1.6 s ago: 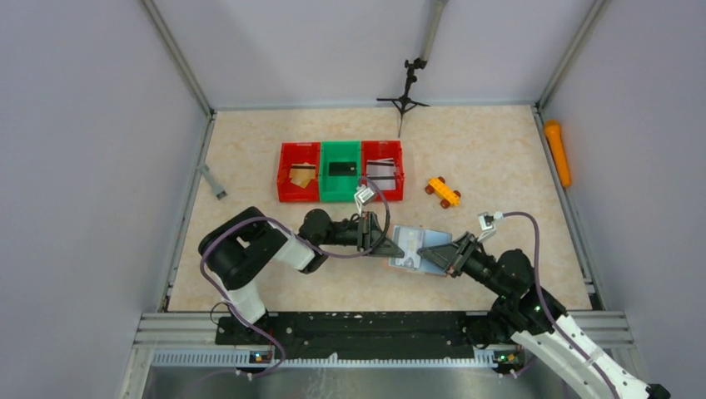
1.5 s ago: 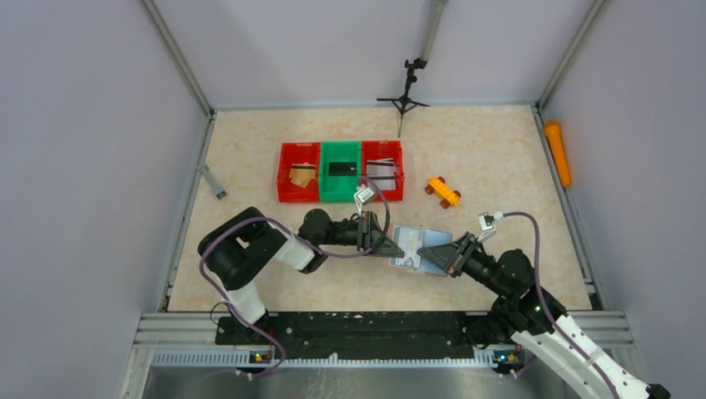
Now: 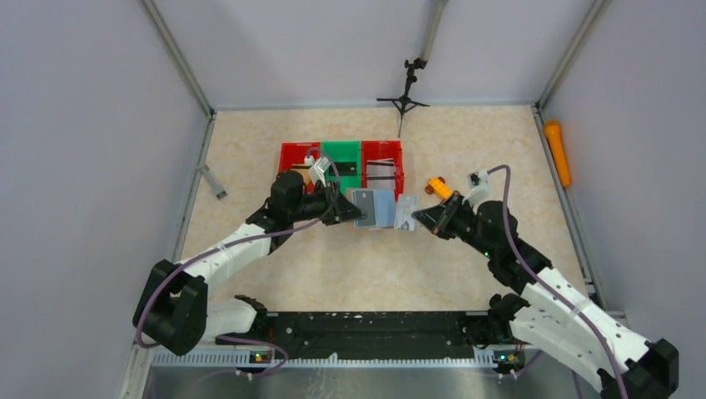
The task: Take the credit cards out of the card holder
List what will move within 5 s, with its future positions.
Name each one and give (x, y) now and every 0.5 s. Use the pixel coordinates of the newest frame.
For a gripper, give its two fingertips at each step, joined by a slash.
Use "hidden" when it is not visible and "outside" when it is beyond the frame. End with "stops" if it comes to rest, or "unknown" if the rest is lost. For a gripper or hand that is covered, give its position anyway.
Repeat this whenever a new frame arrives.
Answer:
blue card holder: (373, 208) (360, 226) (359, 235) (359, 238) (358, 242) (359, 248) (368, 268) (369, 270) (371, 270) stops
silver credit card: (406, 213) (388, 165) (384, 159) (382, 172) stops
black credit card with chip: (364, 208) (352, 225) (349, 233) (349, 236) (347, 239) (348, 246) (356, 265) (356, 268) (358, 268) (361, 268) (365, 267)
robot's left gripper: (365, 214)/(365, 214) (351, 232)/(352, 232) (349, 240)/(350, 240) (348, 241)/(350, 241) (348, 242)/(349, 242) (347, 252)/(348, 252) (354, 271)/(359, 271) (352, 267)/(360, 267) (354, 263)/(358, 263) (358, 261)/(360, 261) (362, 260)/(363, 260)
robot's right gripper: (414, 213)/(414, 213) (395, 165)/(395, 165) (385, 157)/(385, 157) (384, 157)/(384, 157) (381, 171)/(383, 162) (384, 188)/(403, 172) (392, 243)/(409, 240) (375, 266)/(384, 264) (371, 270)/(377, 270) stops

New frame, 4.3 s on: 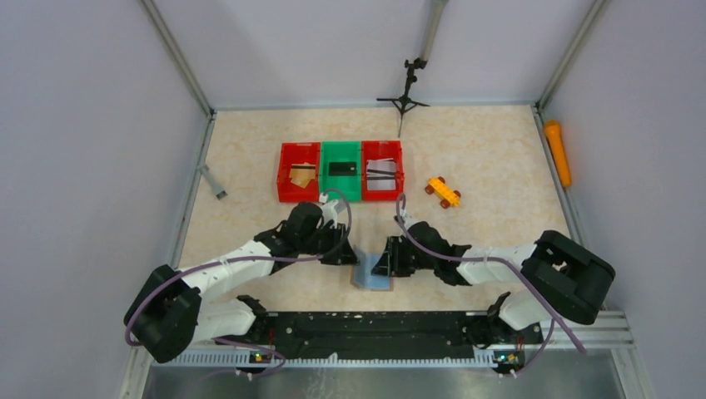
blue card holder: (373, 270) (375, 270) (378, 272) (380, 273) (381, 274) (381, 275) (381, 275) (382, 274) (382, 274) (383, 271) (379, 250)
dark credit card with stripe: hidden hidden hidden hidden hidden hidden (390, 277) (387, 276) (388, 276) (391, 273) (389, 251)
black credit card with chip: (360, 269) (364, 267) (367, 268) (368, 269) (368, 269) (369, 271) (369, 271) (370, 271) (370, 271) (372, 267) (365, 249)
robot's left gripper: (356, 261)/(359, 262) (360, 260)/(362, 260) (365, 261)/(366, 261) (366, 261)/(366, 261) (364, 263)/(364, 263) (359, 264)/(359, 264) (360, 264)/(361, 264) (362, 267)/(370, 268) (372, 270)/(372, 270) (373, 268)/(373, 268) (367, 247)/(367, 247)
robot's right gripper: (372, 272)/(377, 271) (372, 272)/(376, 272) (372, 272)/(376, 272) (371, 272)/(376, 271) (377, 271)/(391, 268) (379, 269)/(399, 266) (387, 275)/(398, 274) (388, 276)/(395, 275) (387, 276)/(395, 275) (391, 275)/(405, 273) (393, 263)/(416, 263)

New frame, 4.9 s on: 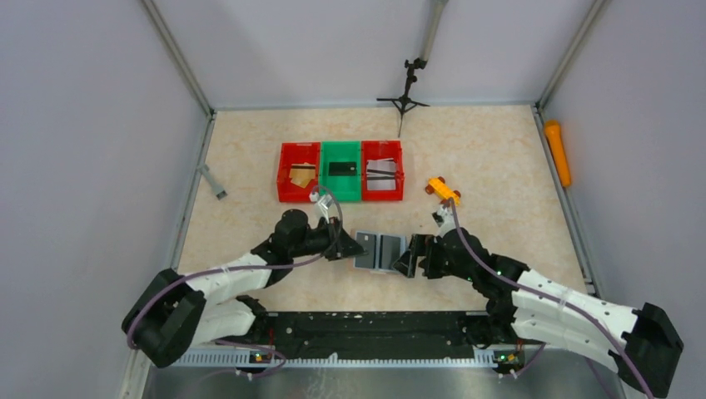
robot's left gripper: (368, 250)/(368, 250) (363, 241)/(363, 241) (365, 243)/(365, 243) (366, 241)/(366, 241) (367, 240)/(367, 240) (357, 240)/(365, 239) (351, 247)/(356, 247) (367, 247)/(373, 247) (377, 247)/(380, 246) (382, 243)/(382, 243) (379, 240)/(379, 240)
robot's right gripper: (394, 265)/(418, 263) (395, 257)/(408, 259) (399, 251)/(408, 253) (405, 247)/(406, 247) stops

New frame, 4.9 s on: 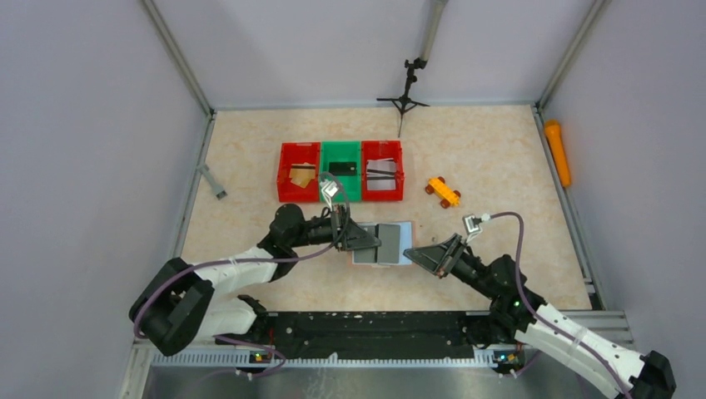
blue card holder: (382, 244) (382, 244) (387, 243) (393, 243) (404, 237) (418, 231) (420, 231) (419, 231) (416, 231) (413, 228) (413, 221)
dark credit card with stripe: (387, 244) (386, 244) (383, 243) (379, 242) (363, 211) (344, 171) hidden hidden hidden hidden (343, 169)
black credit card with chip: (365, 245) (365, 245) (371, 243) (376, 242) (389, 237) (403, 231) (405, 230) (404, 231) (401, 231) (398, 227) (397, 219)
robot's left gripper: (380, 241)/(380, 241) (380, 241)/(380, 241) (382, 243)/(382, 243) (374, 239)/(374, 239) (361, 217)/(361, 217) (334, 175)/(334, 175) (334, 162)/(334, 162) (340, 158)/(340, 158) (335, 151)/(342, 167) (323, 161)/(353, 168) (377, 218)/(388, 223)
robot's right gripper: (405, 250)/(405, 250) (404, 251)/(404, 251) (402, 252)/(403, 252) (411, 249)/(411, 249) (422, 245)/(423, 245) (432, 238)/(432, 238) (434, 239)/(434, 239) (434, 239)/(434, 239) (434, 238)/(434, 238) (424, 239)/(424, 239) (429, 229)/(429, 229)

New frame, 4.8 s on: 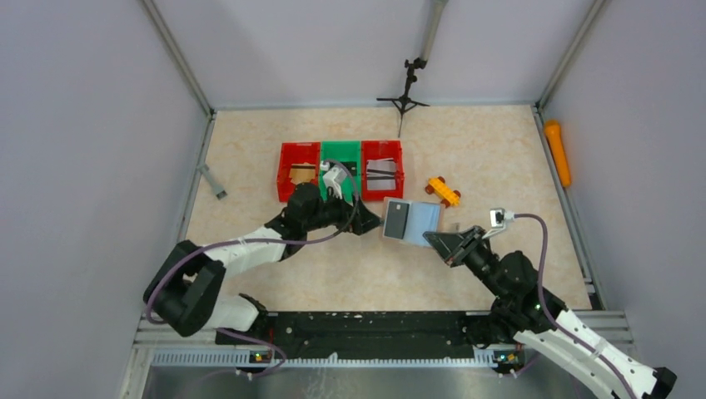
blue card holder: (413, 222) (415, 220) (417, 219) (407, 222) (402, 223) (402, 224) (405, 229) (410, 235) (414, 239) stops
black credit card with chip: (396, 219) (400, 218) (400, 216) (390, 219) (386, 221) (385, 221) (389, 227) (394, 232) (396, 236) stops
robot's left gripper: (365, 214)/(382, 220) (387, 222)/(388, 224) (376, 212)/(379, 217) (383, 219)/(382, 224) (384, 222)/(384, 222) (382, 223)/(382, 223) (388, 229)/(388, 229) (391, 233)/(391, 233) (393, 237)/(393, 237) stops
robot's right gripper: (426, 232)/(426, 232) (430, 229)/(430, 229) (434, 230)/(434, 230) (421, 232)/(421, 232) (424, 232)/(433, 233) (431, 232)/(442, 230) (399, 238)/(406, 236) (409, 230)/(413, 228) (407, 229)/(409, 228) (405, 232)/(405, 232) (407, 234)/(407, 234)

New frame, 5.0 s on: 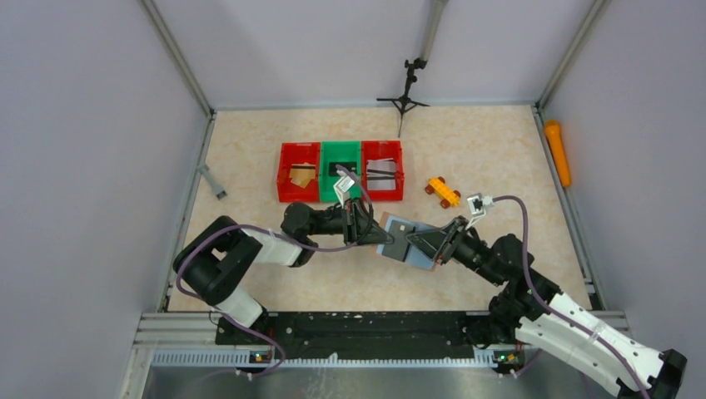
blue card holder: (409, 241) (409, 239) (408, 237) (407, 237) (406, 238) (399, 231) (387, 219) (348, 199) (293, 188) (270, 191) (263, 192)
black credit card with chip: (398, 240) (397, 239) (396, 237) (399, 237) (400, 238) (410, 235) (418, 230) (408, 216) (373, 191) (350, 168) (342, 162)
robot's left gripper: (394, 238)/(394, 238) (392, 236)/(392, 236) (391, 235)/(391, 235) (391, 234)/(391, 234) (391, 235)/(391, 235) (389, 231)/(389, 231) (376, 217)/(376, 217) (345, 202)/(345, 202) (287, 193)/(287, 193) (268, 196)/(268, 196) (263, 198)/(263, 198)
robot's right gripper: (406, 234)/(408, 233) (404, 242)/(406, 241) (406, 242)/(406, 242) (410, 243)/(410, 243) (407, 242)/(410, 240) (411, 239)/(412, 239) (430, 229)/(430, 229) (414, 223)/(414, 223) (377, 187)/(377, 187) (350, 164)/(350, 164) (341, 161)/(341, 161)

